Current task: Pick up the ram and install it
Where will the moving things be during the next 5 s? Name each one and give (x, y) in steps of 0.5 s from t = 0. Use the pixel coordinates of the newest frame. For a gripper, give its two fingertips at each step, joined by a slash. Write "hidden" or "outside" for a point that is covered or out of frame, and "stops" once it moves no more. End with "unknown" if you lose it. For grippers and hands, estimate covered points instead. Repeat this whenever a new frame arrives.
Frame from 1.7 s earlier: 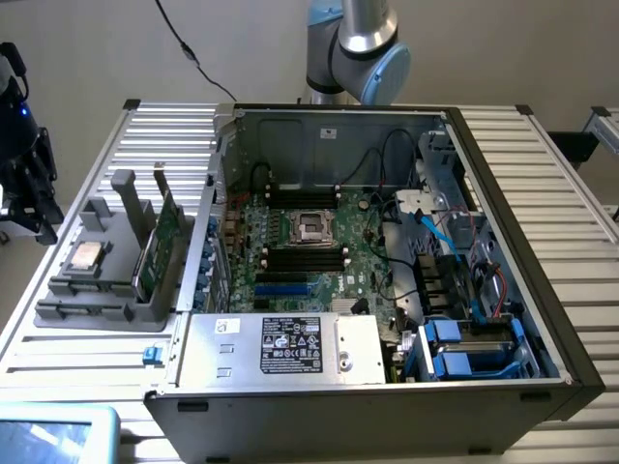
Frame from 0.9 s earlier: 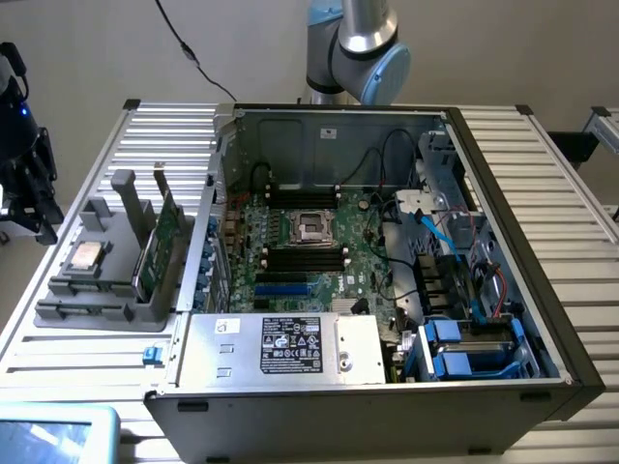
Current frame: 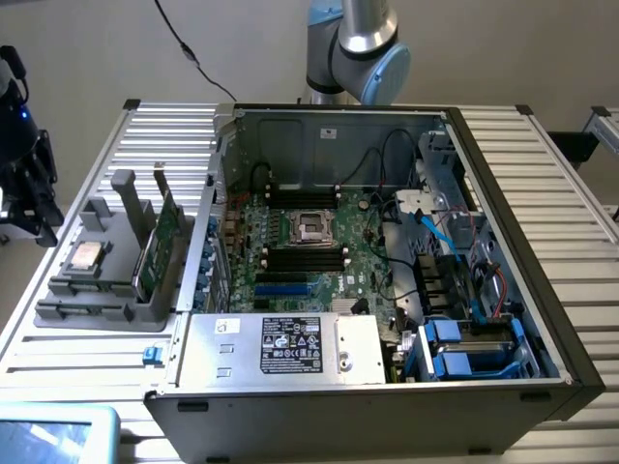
black robot gripper: (48, 246)/(57, 225) (47, 248)/(56, 228) (47, 254)/(57, 234) (48, 266)/(58, 245) (49, 278)/(59, 257) (51, 289)/(61, 266) (57, 291)/(66, 269) (63, 295)/(71, 274) (68, 300)/(76, 278) (71, 305)/(79, 283) (74, 311)/(81, 288)

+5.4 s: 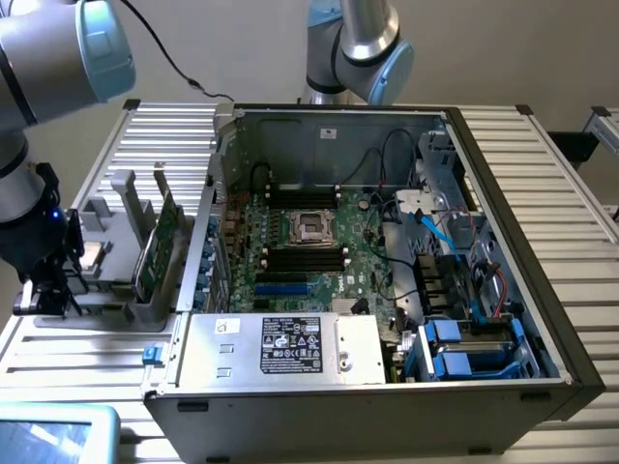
black robot gripper: (76, 315)/(83, 292) (77, 316)/(84, 292) (78, 317)/(85, 293) (78, 319)/(87, 293) (79, 320)/(88, 294) (80, 318)/(88, 295) (81, 316)/(87, 297) (83, 314)/(87, 298) (83, 311)/(85, 304) stops

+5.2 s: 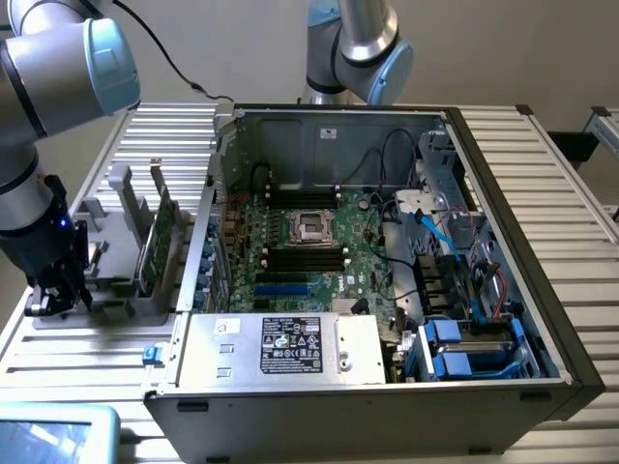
green RAM stick: (83, 307) (83, 307) (81, 304) (77, 299) (73, 291) (68, 283) (63, 276) (55, 267) (46, 255) (38, 243) (30, 232)
black robot gripper: (84, 308)/(85, 304) (84, 308)/(85, 304) (82, 304)/(83, 301) (78, 299)/(79, 295) (73, 291)/(74, 287) (68, 283)/(70, 279) (63, 276)/(65, 272) (56, 266)/(58, 262) (45, 255)/(48, 251) (37, 244)/(40, 240) (29, 232)/(32, 229)

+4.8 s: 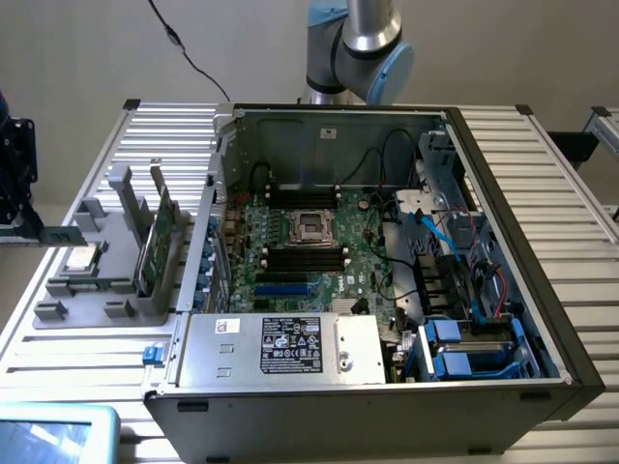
green RAM stick: (33, 236) (25, 226) (17, 215) (8, 205) (10, 202) (20, 200) (42, 195) (58, 194) (73, 193) (87, 193) (101, 192)
black robot gripper: (32, 237)/(35, 233) (24, 226)/(27, 222) (16, 215)/(19, 211) (7, 204)/(10, 200) (9, 201)/(12, 198) (21, 199)/(23, 195) (43, 193)/(46, 190) (59, 192)/(62, 188) (74, 191)/(77, 188) (88, 191)/(91, 188) (102, 191)/(104, 188)

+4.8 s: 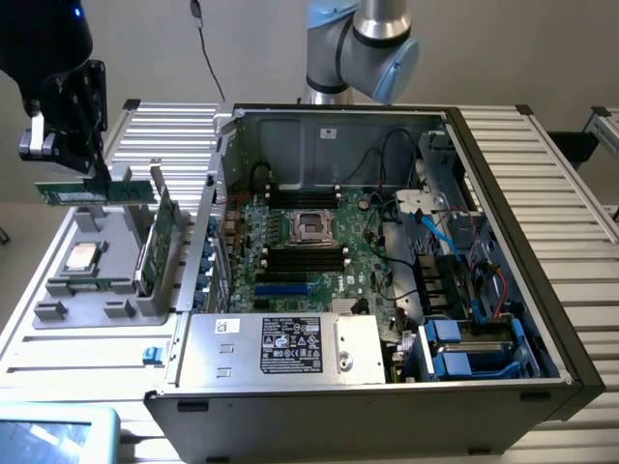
green RAM stick: (96, 192) (113, 193) (136, 193) (156, 192) (175, 192) (196, 191) (216, 191) (235, 191) (254, 191) (272, 192) (285, 193)
black robot gripper: (97, 191)/(99, 188) (114, 191)/(116, 188) (137, 191)/(139, 188) (158, 191)/(159, 187) (177, 190)/(178, 187) (198, 190)/(199, 187) (219, 190)/(219, 187) (239, 190)/(240, 187) (260, 190)/(260, 187) (278, 191)/(278, 187) (292, 192)/(292, 188)

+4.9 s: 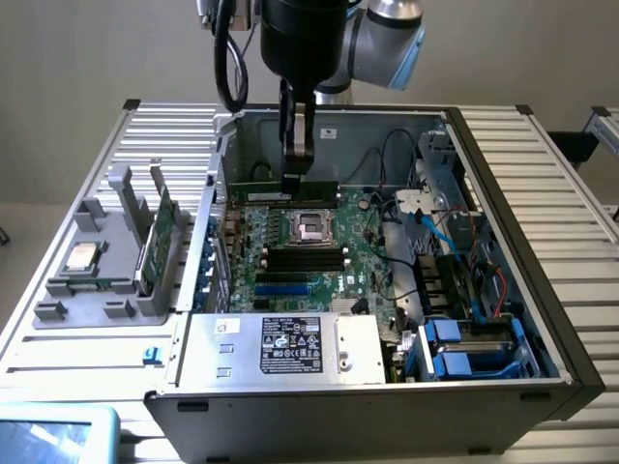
green RAM stick: (283, 192) (292, 194) (297, 195) (299, 195) (298, 192) (298, 190) (298, 188) (298, 188) (299, 188) stops
black robot gripper: (290, 191)/(290, 188) (298, 193)/(298, 190) (303, 194)/(303, 190) (305, 194)/(305, 190) (304, 192)/(304, 188) (304, 189)/(304, 185) (304, 188)/(304, 184) (304, 188)/(304, 184) (305, 187)/(305, 183) stops

